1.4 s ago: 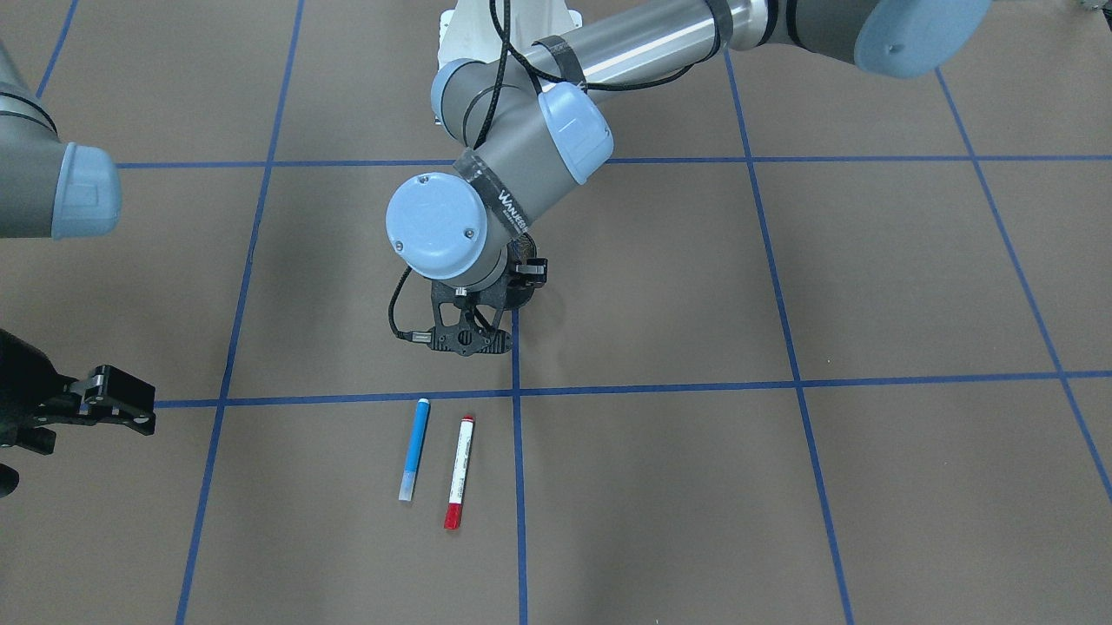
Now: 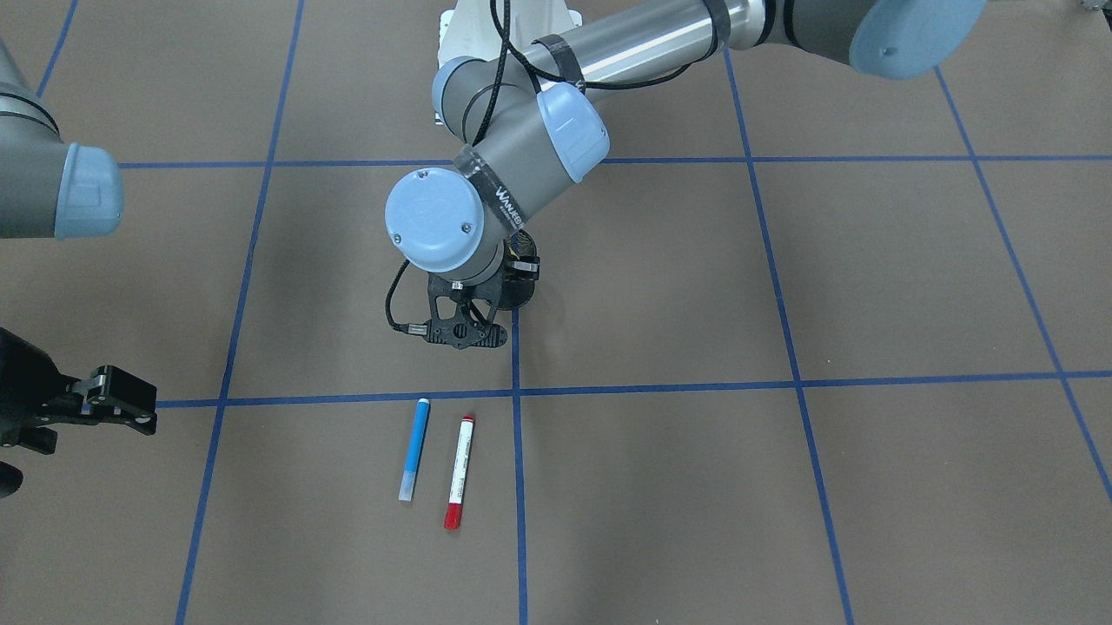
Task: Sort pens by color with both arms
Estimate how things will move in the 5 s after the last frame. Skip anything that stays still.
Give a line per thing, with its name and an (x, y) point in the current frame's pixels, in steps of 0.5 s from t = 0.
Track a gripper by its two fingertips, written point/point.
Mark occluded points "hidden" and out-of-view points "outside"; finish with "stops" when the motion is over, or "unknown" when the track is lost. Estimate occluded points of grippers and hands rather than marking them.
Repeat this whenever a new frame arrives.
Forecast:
green marker: hidden hidden hidden (511, 251) (515, 255) (524, 280) (520, 365) (515, 451) (514, 482) (513, 495) (508, 498)
robot's left gripper: (502, 277)/(490, 276) (496, 272)/(484, 270) (496, 252)/(483, 250) (504, 214)/(489, 211) (518, 199)/(502, 196) (550, 259)/(534, 256) (537, 324)/(521, 323) (532, 418)/(517, 419) (543, 477)/(529, 479) (545, 489)/(532, 491) (524, 474)/(511, 475)
robot's right gripper: (151, 426)/(57, 444) (152, 425)/(59, 444) (153, 425)/(59, 443) (152, 424)/(59, 443) (151, 424)/(57, 443) (132, 421)/(38, 438) (125, 420)/(32, 436) (129, 419)/(37, 435) (135, 420)/(42, 437) (145, 420)/(52, 436) (152, 419)/(61, 435)

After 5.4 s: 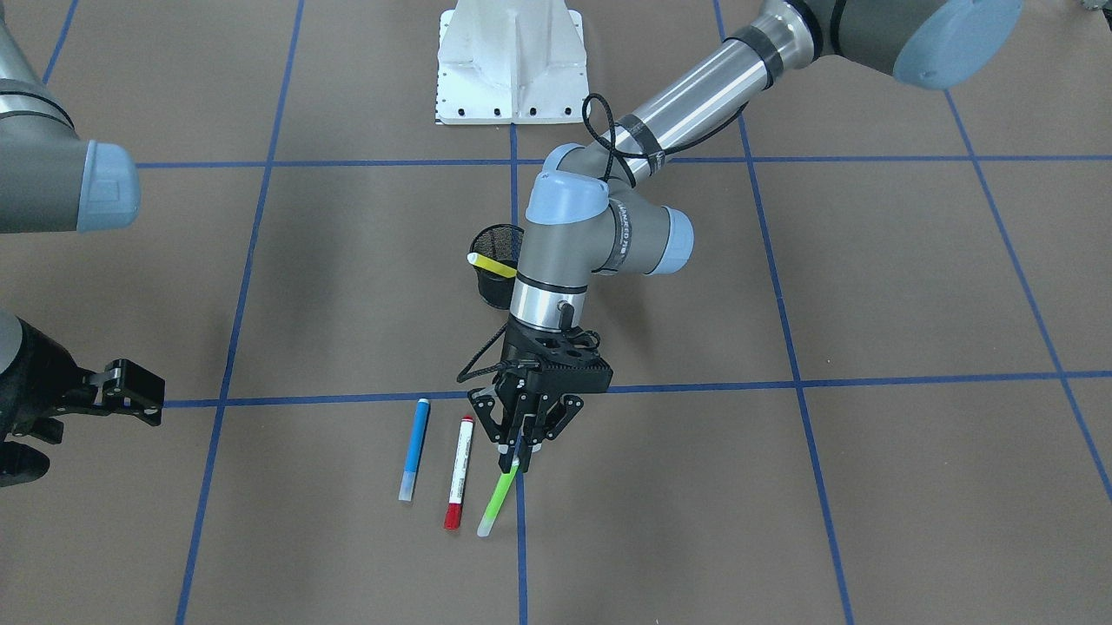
green marker: (500, 491) (483, 478) (471, 469) stops
white marker with red cap: (460, 472) (438, 469) (423, 467) stops
robot's left gripper: (516, 466)/(502, 467) (526, 461)/(489, 462) (522, 452)/(469, 447) (531, 405)/(457, 398) (587, 334)/(513, 326) (686, 278)/(609, 264) (753, 265)/(676, 247) (794, 245)/(717, 229) (801, 235)/(725, 218) stops
robot's right gripper: (158, 417)/(67, 434) (161, 417)/(70, 434) (164, 416)/(73, 434) (176, 417)/(85, 433) (237, 391)/(149, 403) (349, 341)/(269, 345) (458, 308)/(379, 304) (507, 293)/(434, 293) (526, 262)/(462, 267) (504, 266)/(466, 277) (491, 264)/(458, 276)

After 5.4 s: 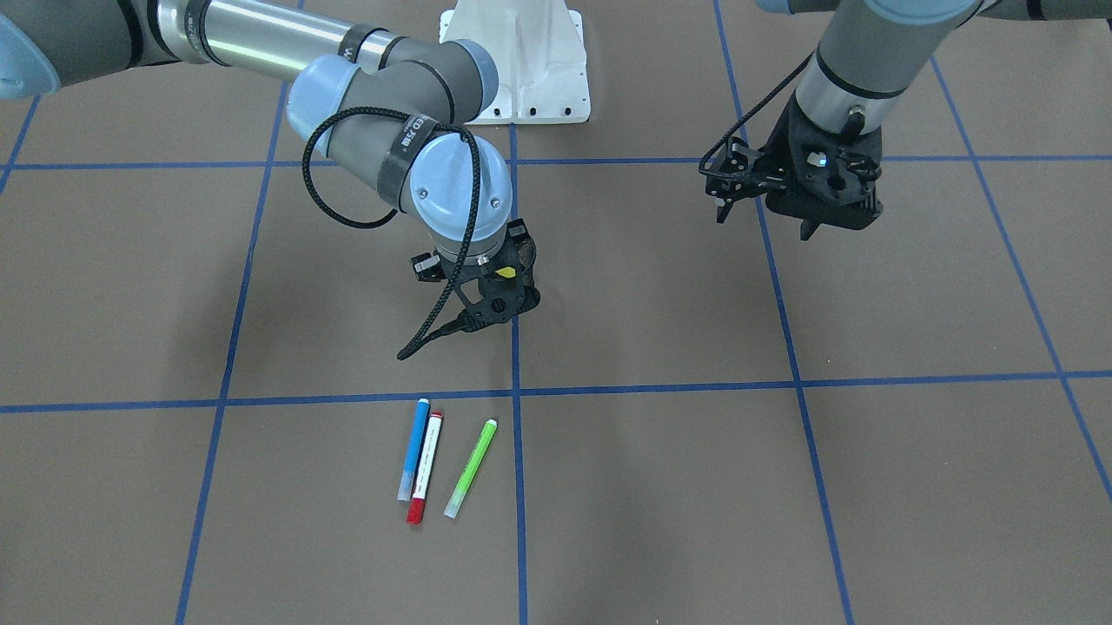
yellow marker: (499, 269) (499, 269) (499, 268) (499, 264) (499, 259) (499, 252) (501, 225) (497, 220) (489, 230) (503, 320) (520, 418)
robot's left gripper: (800, 234)/(724, 217) (800, 234)/(723, 217) (799, 233)/(722, 217) (798, 233)/(722, 216) (798, 232)/(722, 215) (798, 231)/(721, 214) (797, 231)/(721, 214) (796, 226)/(720, 208) (813, 230)/(735, 212) (824, 231)/(744, 214) (828, 232)/(749, 214)
robot's right gripper: (488, 257)/(461, 268) (489, 253)/(463, 264) (486, 254)/(465, 262) (484, 253)/(472, 258) (490, 243)/(478, 248) (497, 229)/(486, 234) (490, 195)/(478, 200) (478, 177)/(464, 180) (476, 205)/(461, 205) (500, 285)/(486, 282) (531, 380)/(518, 375)

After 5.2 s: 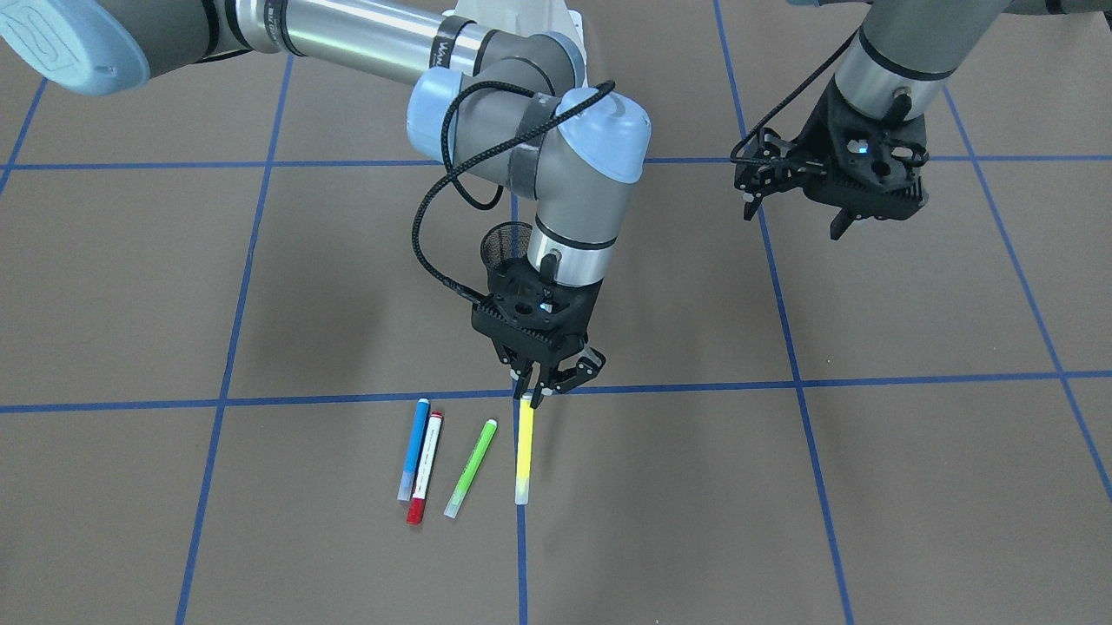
yellow marker: (525, 450) (519, 471) (527, 488) (565, 494) (579, 496) stops
robot's left gripper: (830, 233)/(751, 215) (831, 233)/(752, 215) (830, 233)/(751, 215) (830, 233)/(751, 215) (833, 231)/(753, 214) (880, 237)/(797, 224) (1017, 257)/(925, 244) outside/(1086, 268) outside outside outside
robot's right gripper: (533, 405)/(521, 398) (534, 444)/(525, 436) (539, 444)/(527, 433) (569, 448)/(522, 412) (582, 453)/(516, 416) (501, 454)/(423, 432) (290, 438)/(202, 437) (16, 412)/outside outside outside outside

